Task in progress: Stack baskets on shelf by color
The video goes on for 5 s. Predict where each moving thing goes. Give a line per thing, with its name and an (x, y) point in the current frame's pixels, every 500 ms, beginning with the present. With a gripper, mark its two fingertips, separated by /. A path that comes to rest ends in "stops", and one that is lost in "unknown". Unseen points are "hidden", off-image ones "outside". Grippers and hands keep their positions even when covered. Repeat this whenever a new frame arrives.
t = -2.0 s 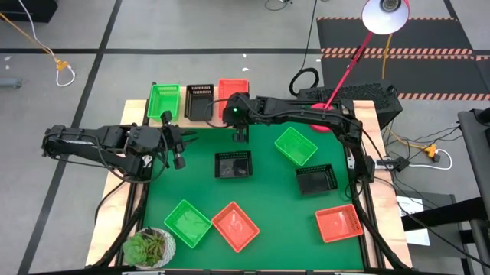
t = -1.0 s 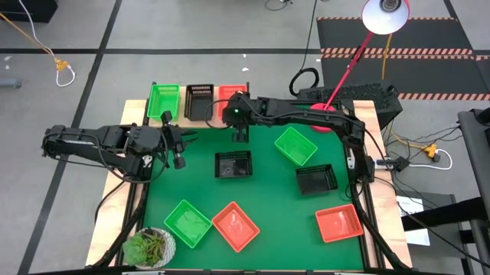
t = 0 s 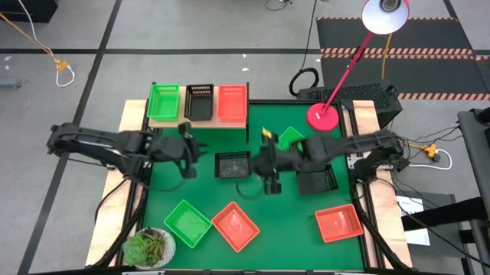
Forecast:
black plastic basket: (233, 164) (233, 164) (233, 164) (234, 164) (233, 165) (228, 158) (218, 125) (208, 91) (199, 85) (200, 95) (199, 97)
robot's left gripper: (209, 146)/(210, 151) (213, 162)/(212, 166) (214, 166)/(211, 169) (220, 165)/(213, 171) (219, 169)/(217, 171) (220, 179)/(220, 179) (223, 158)/(223, 158) (210, 113)/(210, 114) (198, 101)/(198, 102) (204, 109)/(204, 110) (203, 107)/(204, 108)
robot's right gripper: (255, 170)/(255, 160) (275, 186)/(274, 176) (288, 180)/(288, 170) stops

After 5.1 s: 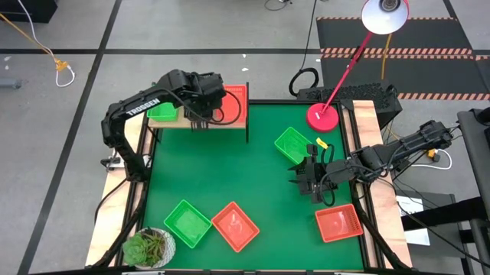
robot's left gripper: (203, 108)/(203, 109) (199, 113)/(199, 115) (199, 113)/(199, 115) (197, 106)/(198, 116) (181, 98)/(186, 108) (202, 125)/(205, 137) (215, 142)/(218, 153) (219, 147)/(221, 157) stops
robot's right gripper: (289, 179)/(288, 169) (289, 179)/(288, 169) (289, 179)/(288, 169) (289, 179)/(288, 169) (288, 179)/(288, 169) (288, 175)/(288, 165) (292, 157)/(293, 148) (298, 160)/(298, 152) (305, 158)/(304, 151) stops

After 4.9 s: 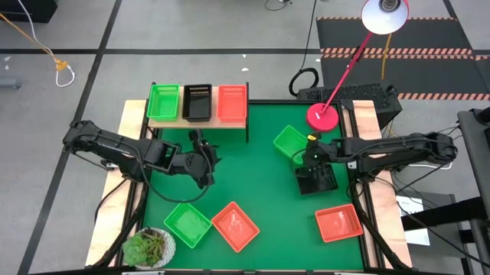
green plastic basket: (294, 144) (295, 140) (289, 144) (283, 149) (279, 152) (277, 154) (277, 150) (257, 142) (210, 118) (171, 92) (167, 94)
robot's left gripper: (220, 147)/(222, 158) (226, 148)/(228, 159) (246, 151)/(247, 165) (265, 153)/(265, 170) (277, 159)/(276, 176) (277, 162)/(276, 170) (275, 165)/(274, 166) (251, 166)/(251, 167) (202, 139)/(202, 139) (167, 115)/(167, 115) (160, 114)/(160, 115)
robot's right gripper: (306, 156)/(305, 152) (297, 154)/(297, 154) (287, 154)/(287, 153) (283, 165)/(283, 165) (279, 171)/(279, 170) (278, 170)/(278, 169) (277, 171)/(277, 166) (291, 179)/(290, 165) (299, 182)/(297, 168) stops

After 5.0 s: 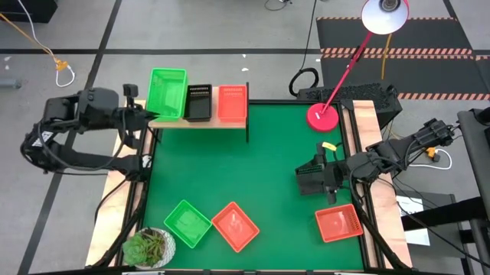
robot's left gripper: (160, 114)/(160, 115) (156, 111)/(156, 111) (158, 111)/(158, 112) (157, 109)/(157, 109) (157, 109)/(157, 110) (156, 107)/(156, 111) (154, 105)/(154, 111) (154, 102)/(156, 108) (175, 119)/(178, 125) (195, 126)/(197, 133) (206, 140)/(208, 146)
robot's right gripper: (299, 182)/(297, 168) (297, 175)/(295, 162) (293, 167)/(292, 155) (293, 168)/(292, 155) (293, 168)/(292, 155) (294, 168)/(292, 155) (294, 168)/(292, 155) (293, 168)/(292, 155) (288, 174)/(287, 161) (273, 215)/(269, 203) (258, 244)/(251, 232)

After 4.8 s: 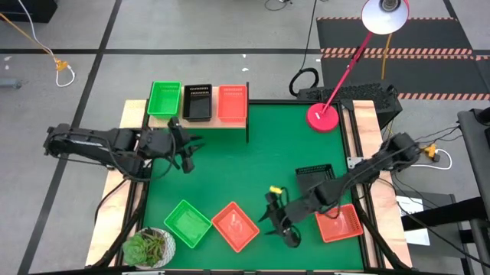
red plastic basket: (235, 226) (235, 224) (235, 221) (235, 205) (234, 174) (233, 137) (231, 100) stops
robot's right gripper: (263, 234)/(258, 222) (252, 240)/(246, 230) (251, 235)/(249, 232) (249, 227)/(249, 226) (247, 187)/(247, 186) (242, 154)/(242, 153) (239, 121)/(240, 121) (236, 113)/(236, 113) stops

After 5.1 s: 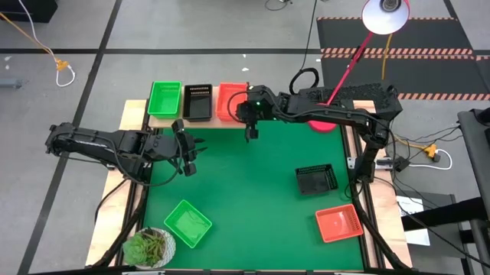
green plastic basket: (188, 223) (188, 223) (188, 223) (188, 223) (188, 223) (188, 223) (188, 223) (189, 222) (196, 214) (200, 196) (196, 164)
robot's left gripper: (206, 140)/(208, 147) (206, 140)/(208, 147) (210, 139)/(212, 146) (218, 143)/(220, 150) (218, 175)/(219, 182) (209, 222)/(210, 228) (205, 230)/(208, 239) (203, 228)/(207, 238) (206, 230)/(207, 231) (204, 220)/(204, 221) (195, 185)/(195, 186)
robot's right gripper: (235, 114)/(236, 111) (234, 117)/(234, 109) (245, 120)/(246, 111) (270, 144)/(270, 134) (289, 174)/(287, 164) stops

